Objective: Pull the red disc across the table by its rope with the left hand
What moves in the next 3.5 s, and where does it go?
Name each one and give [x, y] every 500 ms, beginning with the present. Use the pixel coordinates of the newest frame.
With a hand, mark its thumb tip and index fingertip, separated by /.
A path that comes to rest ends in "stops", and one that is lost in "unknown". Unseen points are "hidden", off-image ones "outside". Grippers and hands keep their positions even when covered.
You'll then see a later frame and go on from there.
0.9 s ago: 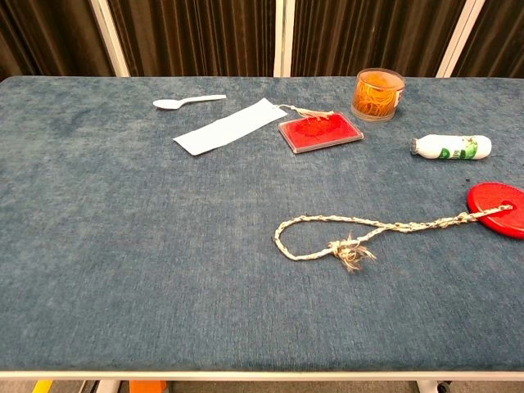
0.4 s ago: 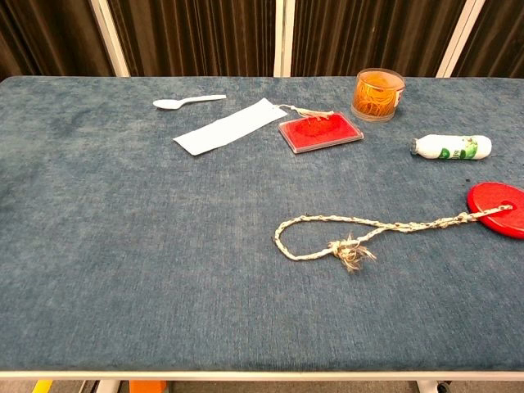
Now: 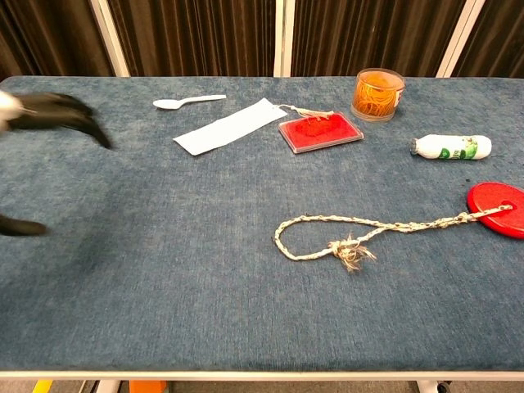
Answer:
red disc: [505, 210] [505, 210] [505, 210] [490, 212] [472, 214] [387, 212] [154, 187] [88, 174]
knotted beige rope: [379, 231] [379, 231] [379, 231] [362, 231] [342, 222] [256, 176] [68, 132] [34, 151]
left robot hand: [46, 230]/[111, 147] [205, 272]/[278, 201] [244, 285]/[311, 227] [236, 281]/[302, 227] [227, 256]/[262, 219] [206, 190]/[189, 176] outside outside

